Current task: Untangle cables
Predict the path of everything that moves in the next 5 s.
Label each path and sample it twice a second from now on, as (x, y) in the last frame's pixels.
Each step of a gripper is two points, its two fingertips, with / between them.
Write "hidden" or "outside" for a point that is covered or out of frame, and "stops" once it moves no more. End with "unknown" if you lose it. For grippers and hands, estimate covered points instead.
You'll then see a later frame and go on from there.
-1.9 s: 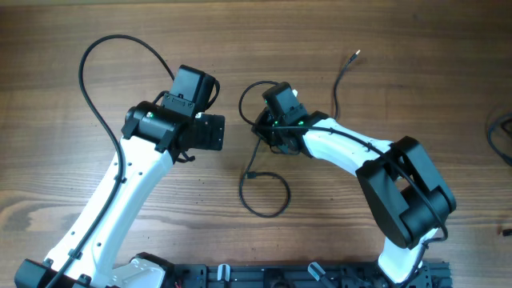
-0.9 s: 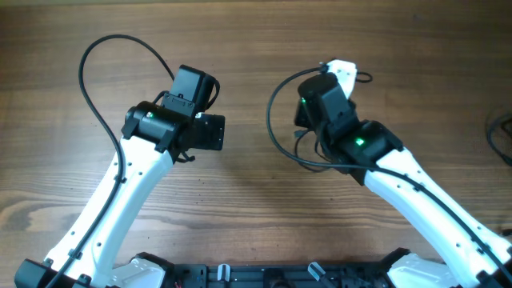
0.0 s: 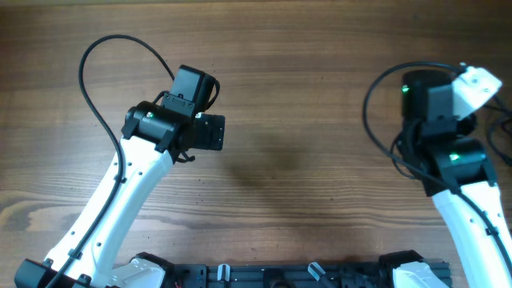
black cable: (444, 132) (469, 152) (486, 148) (490, 123) (482, 131) (478, 136) stops
robot's right gripper: (453, 97)/(453, 97) outside outside outside outside (505, 96)/(504, 136) outside (447, 58)/(459, 90) (311, 80)/(338, 91) (304, 79)/(322, 110) (333, 69)/(324, 111)

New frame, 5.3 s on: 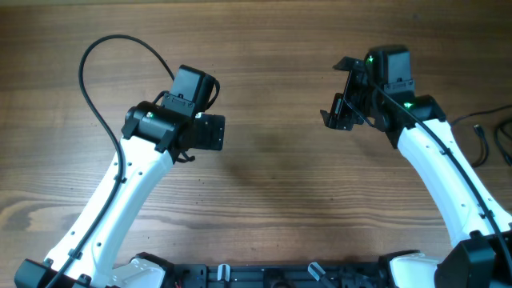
robot's left gripper: (170, 126)/(213, 131) (170, 126)/(213, 131) (169, 129)/(212, 134) (175, 111)/(220, 115) (167, 112)/(209, 116) (157, 128)/(199, 140) (151, 144)/(192, 151) (150, 153)/(189, 154) stops
robot's right gripper: (335, 69)/(323, 110) (335, 69)/(323, 110) (335, 69)/(323, 110) (335, 69)/(323, 110) (335, 69)/(323, 110) (335, 69)/(323, 110) (335, 69)/(323, 110) (335, 69)/(323, 110) (335, 69)/(323, 110) (335, 69)/(323, 110) (340, 79)/(329, 119)

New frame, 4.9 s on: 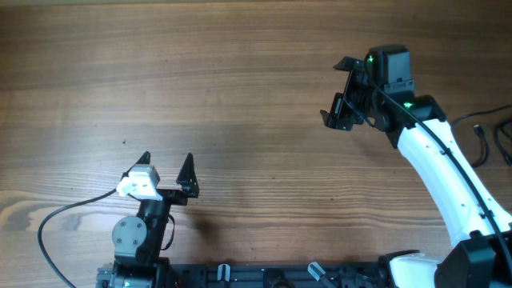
robot's right gripper: (335, 70)/(324, 111) (355, 87)/(356, 128) (344, 73)/(379, 93) (345, 74)/(379, 87) (352, 104)/(394, 104) (364, 119)/(410, 115) (364, 142)/(406, 140) (369, 146)/(414, 145) stops

